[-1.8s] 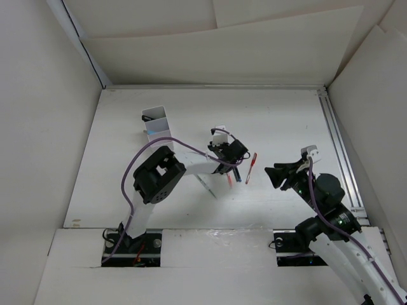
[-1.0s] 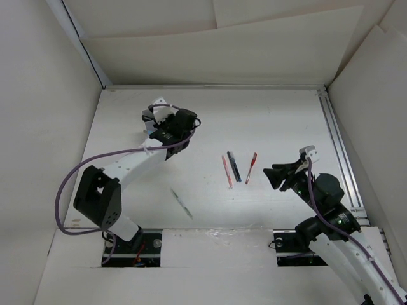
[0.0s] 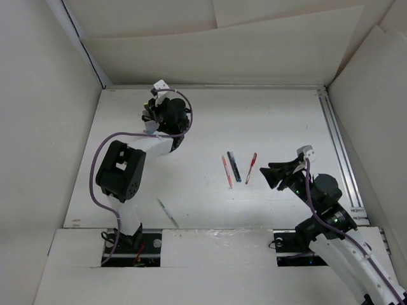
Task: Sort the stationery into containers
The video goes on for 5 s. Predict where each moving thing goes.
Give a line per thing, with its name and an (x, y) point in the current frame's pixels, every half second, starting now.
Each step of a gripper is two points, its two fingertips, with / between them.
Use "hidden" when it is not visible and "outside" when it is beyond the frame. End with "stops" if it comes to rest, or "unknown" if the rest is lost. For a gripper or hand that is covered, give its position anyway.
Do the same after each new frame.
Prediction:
yellow marker: (149, 111) (151, 122) (151, 123) hidden hidden (158, 128) stops
pale green pen: (169, 213) (169, 213) (169, 213) (169, 213) (169, 213) (169, 213) (169, 213) (169, 213) (169, 213) (176, 207) (185, 155)
left gripper: (145, 109)/(148, 106) (146, 115)/(149, 112) (145, 114)/(148, 111) (143, 114)/(145, 111) (143, 111)/(144, 107) (140, 96)/(142, 94) (147, 111)/(150, 108) (136, 132)/(136, 129) (120, 142)/(118, 139) (128, 146)/(126, 142) (132, 153)/(130, 149)
right gripper: (260, 168)/(268, 164) (259, 168)/(268, 163) (258, 169)/(267, 164) (257, 169)/(266, 164) (257, 169)/(263, 165) (251, 173)/(254, 171) (219, 188)/(225, 188) (172, 204)/(182, 209) (153, 206)/(164, 206) (164, 200)/(168, 198) (176, 145)/(180, 143)

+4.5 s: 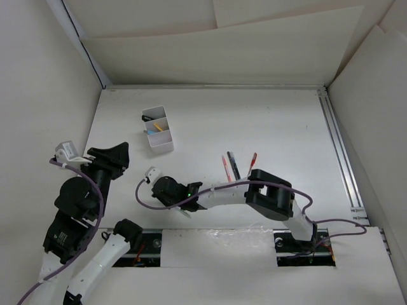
pale green pen: (176, 207) (184, 154) (167, 132) (163, 125) (163, 126) (163, 128) (165, 130) (166, 132) stops
left gripper: (128, 146)/(126, 142) (133, 153)/(131, 149) (147, 157)/(147, 153) (155, 157)/(155, 154) (156, 157)/(156, 154) (157, 157)/(157, 153) (157, 157)/(157, 153) (158, 156)/(158, 153) (162, 157)/(162, 153) (165, 158)/(165, 155) (166, 159)/(166, 156)
right gripper: (164, 200)/(168, 198) (176, 144)/(179, 142) (160, 124)/(162, 121) (156, 106)/(158, 104) (155, 108)/(157, 106) (156, 111)/(157, 108) (156, 115)/(160, 111) (168, 124)/(176, 119) (211, 138)/(218, 136) (227, 153)/(235, 153) (225, 160)/(233, 160)

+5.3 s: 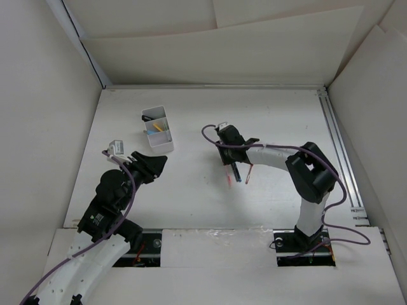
pink pen: (227, 172) (223, 166) (186, 141) (153, 124) (155, 127) (159, 131) (163, 138) (167, 140) stops
left gripper: (167, 159)/(167, 156) (166, 159)/(166, 156) (162, 159)/(162, 155) (160, 159)/(160, 155) (160, 158)/(160, 154) (161, 156)/(161, 153) (161, 156)/(161, 153) (161, 157)/(161, 154) (177, 161)/(177, 158) (212, 161)/(214, 158) (250, 153)/(256, 151)
right gripper: (223, 163)/(230, 163) (217, 156)/(221, 155) (179, 129)/(182, 127) (145, 110)/(147, 106) (146, 113)/(149, 110) (150, 117)/(153, 114) (159, 126)/(165, 120) (179, 112)/(186, 109) (234, 143)/(239, 143) (263, 149)/(266, 144) (284, 144)/(285, 129)

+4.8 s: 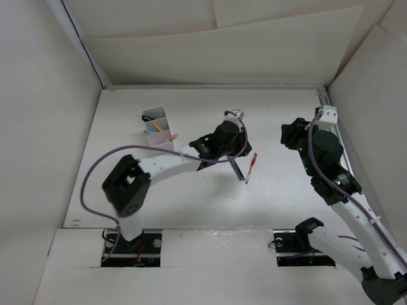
left gripper: (248, 152)/(252, 149) (251, 156)/(259, 155) (252, 158)/(258, 158) (250, 158)/(254, 158) (244, 156)/(247, 156) (237, 154)/(241, 154) (231, 153)/(234, 152) (224, 151)/(228, 150) (218, 150)/(222, 149) (211, 148)/(215, 147) (205, 146)/(209, 145)
right gripper: (282, 141)/(282, 127) (288, 146)/(289, 130) (291, 148)/(291, 131) (289, 149)/(288, 132) (285, 151)/(286, 134) (282, 152)/(283, 135) (278, 154)/(280, 137) (275, 155)/(278, 138) (272, 157)/(275, 139) (268, 159)/(272, 141) (265, 160)/(270, 142)

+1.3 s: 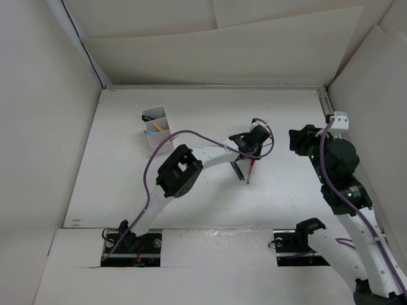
left gripper: (252, 158)/(256, 158) (246, 157)/(250, 156) (240, 155)/(243, 155) (233, 153)/(237, 153) (227, 152)/(231, 151) (220, 150)/(224, 149) (214, 149)/(218, 148) (207, 147)/(211, 146) (201, 145)/(205, 144) (194, 144)/(198, 142) (188, 142)/(192, 141)
right gripper: (290, 149)/(289, 132) (287, 150)/(287, 133) (283, 152)/(284, 134) (280, 153)/(281, 136) (276, 155)/(279, 137) (273, 156)/(276, 139) (270, 158)/(273, 140) (266, 160)/(271, 142) (263, 161)/(268, 143) (259, 163)/(265, 145) (256, 164)/(263, 146)

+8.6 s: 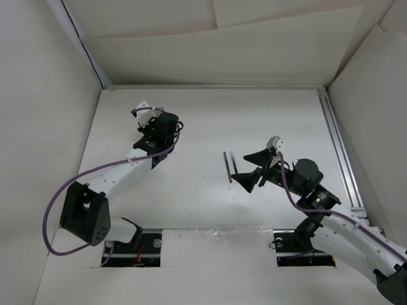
dark grey pen: (228, 167) (228, 167) (228, 167) (228, 167) (228, 167) (228, 167) (228, 167) (229, 167) (228, 167) (221, 164) (209, 155)
left gripper: (141, 130)/(145, 128) (143, 124)/(147, 122) (144, 124)/(150, 121) (152, 125)/(166, 121) (203, 142)/(211, 140) (224, 153)/(232, 152) (223, 157)/(230, 156) (224, 159)/(230, 158) (224, 162)/(229, 161) (218, 159)/(222, 158) (205, 148)/(209, 147)
right gripper: (231, 175)/(244, 157) (231, 176)/(244, 158) (231, 177)/(244, 158) (236, 174)/(246, 158) (255, 163)/(257, 161) (258, 168)/(262, 166) (258, 168)/(263, 165) (258, 168)/(265, 165) (260, 167)/(268, 164) (255, 170)/(265, 165) (239, 178)/(252, 168)

